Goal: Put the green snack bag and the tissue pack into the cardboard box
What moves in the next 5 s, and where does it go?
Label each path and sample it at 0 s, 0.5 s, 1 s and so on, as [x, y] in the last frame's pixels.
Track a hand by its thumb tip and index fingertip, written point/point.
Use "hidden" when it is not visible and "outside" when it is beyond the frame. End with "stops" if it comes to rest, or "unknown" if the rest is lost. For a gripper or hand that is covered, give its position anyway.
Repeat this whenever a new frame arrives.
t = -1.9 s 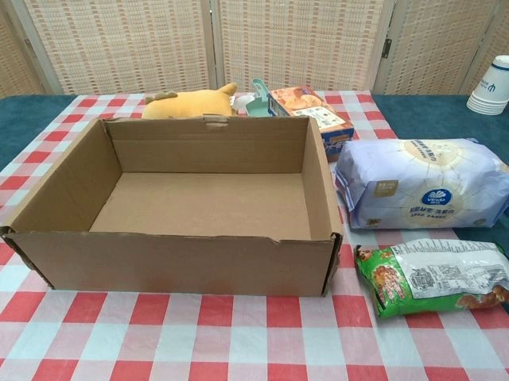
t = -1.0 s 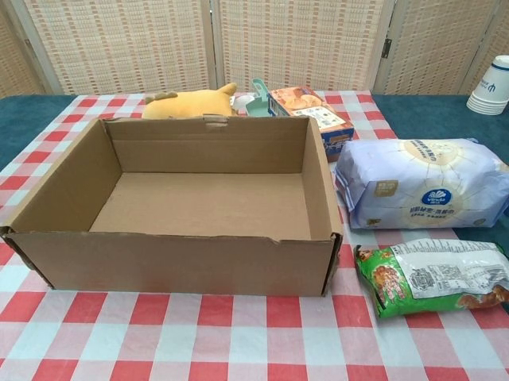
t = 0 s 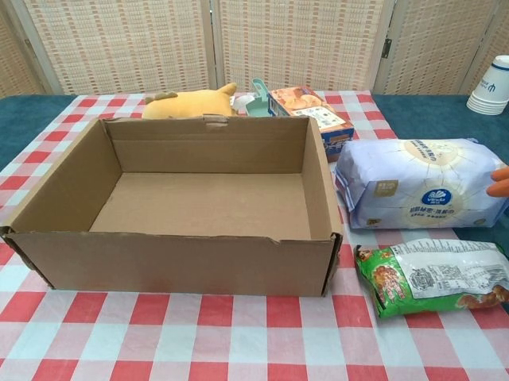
green snack bag: [436, 278] [436, 278] [436, 278] [436, 278] [436, 278] [439, 280] [448, 278] [460, 261] [470, 233] [462, 112] [332, 78]
robot hand with orange fingertips: [507, 278]/[488, 191] [507, 299]/[474, 219] [507, 311]/[461, 235] [500, 308]/[452, 233] [495, 312]/[448, 239] [492, 315]/[453, 251] [486, 303]/[477, 266] [495, 285]/[501, 263] [507, 250]/[507, 229] [507, 117]/[507, 94] [375, 83]/[382, 61]

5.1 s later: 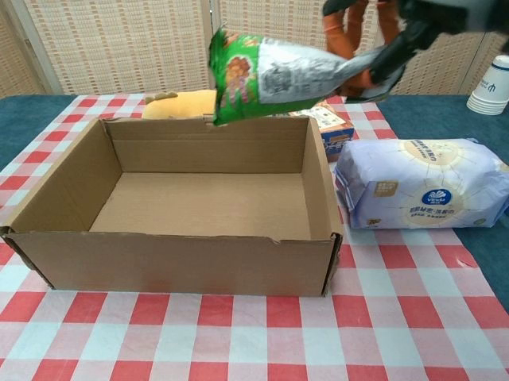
green snack bag: [301, 76] [226, 106] [231, 223] stops
lavender tissue pack: [424, 183] [424, 183] [424, 183] [424, 183] [424, 183] [424, 183] [424, 183] [426, 183] [435, 181] [453, 116] [367, 17]
robot hand with orange fingertips: [342, 83]/[350, 60] [253, 113]/[259, 92] [235, 141]/[196, 62] [298, 90]/[274, 0] [473, 101]/[455, 17] [502, 183]/[445, 102] [450, 198]/[398, 124] [438, 204]/[392, 138] [436, 198]/[402, 138] [458, 137]/[428, 65] [361, 33]/[336, 0]

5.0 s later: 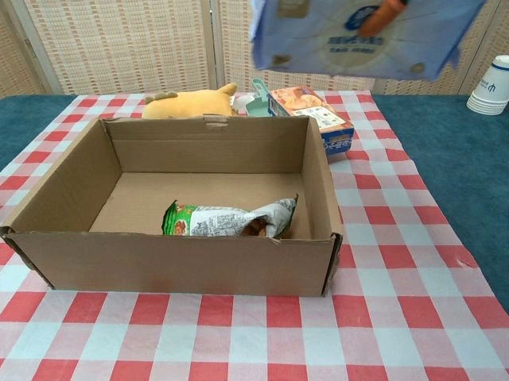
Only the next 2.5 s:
lavender tissue pack: [367, 17] [217, 86] [170, 147] [170, 173] [170, 180] [170, 180]
robot hand with orange fingertips: [361, 33]/[336, 0] [226, 109]/[192, 31] [198, 140]/[157, 55] [332, 84]/[302, 13] [496, 35]/[491, 0] outside

